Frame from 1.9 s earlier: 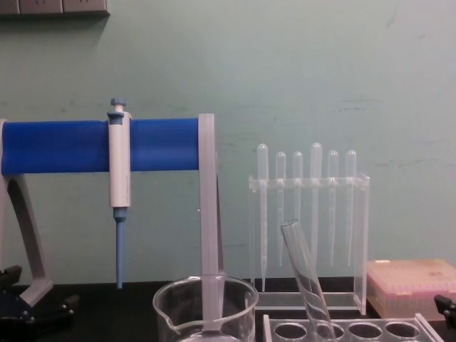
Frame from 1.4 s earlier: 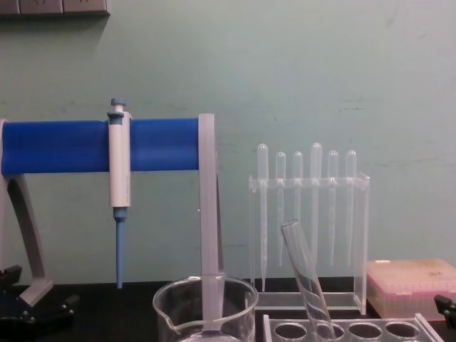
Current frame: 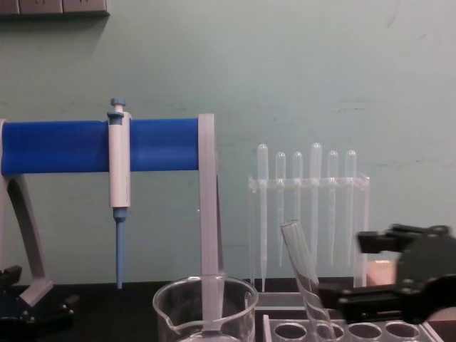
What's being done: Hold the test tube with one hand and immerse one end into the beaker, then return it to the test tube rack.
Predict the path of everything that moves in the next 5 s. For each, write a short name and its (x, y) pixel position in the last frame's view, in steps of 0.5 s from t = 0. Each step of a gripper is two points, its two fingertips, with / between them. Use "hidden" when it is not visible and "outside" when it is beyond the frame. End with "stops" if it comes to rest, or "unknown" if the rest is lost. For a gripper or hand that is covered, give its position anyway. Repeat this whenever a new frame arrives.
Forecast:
glass test tube: (311, 291) (315, 283) (319, 275) (323, 268) (327, 237) (330, 207) stops
robot's right gripper: (327, 297)/(363, 244) (280, 282)/(315, 244) (281, 282)/(300, 263) (296, 244)/(306, 236) (309, 158)/(320, 154) stops

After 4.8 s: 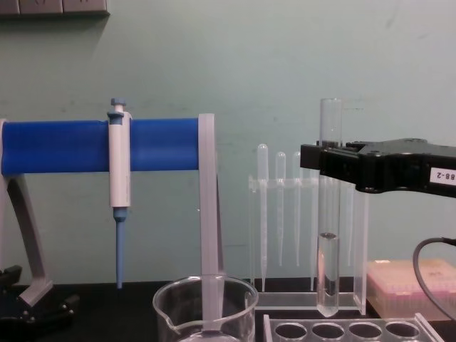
glass test tube: (329, 207) (329, 207) (329, 207) (329, 207) (307, 192) (256, 194) (216, 257) (211, 280) stops
robot's right gripper: (308, 158)/(320, 154) (308, 158)/(320, 154) (308, 158)/(320, 154) (308, 158)/(320, 154) (306, 155)/(317, 151) (212, 122)/(225, 119) (181, 215)/(193, 209) (191, 256)/(203, 249) (190, 253)/(203, 246) stops

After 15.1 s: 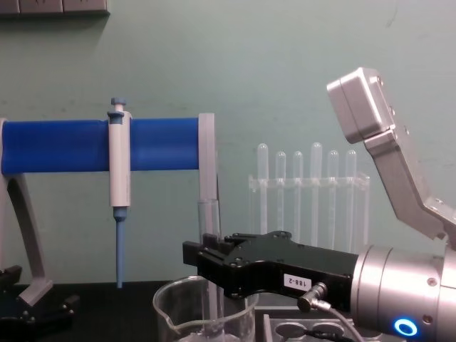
glass test tube: (212, 279) (207, 194) (279, 131) (325, 175) (332, 231) (328, 264) (318, 284) (314, 288) stops
robot's right gripper: (190, 252)/(203, 245) (186, 164)/(199, 160) (244, 62)/(257, 60) (325, 154)/(336, 150) (313, 203)/(324, 198) (305, 226)/(315, 220) (293, 263)/(304, 255) (296, 292)/(322, 270) (423, 289)/outside outside outside

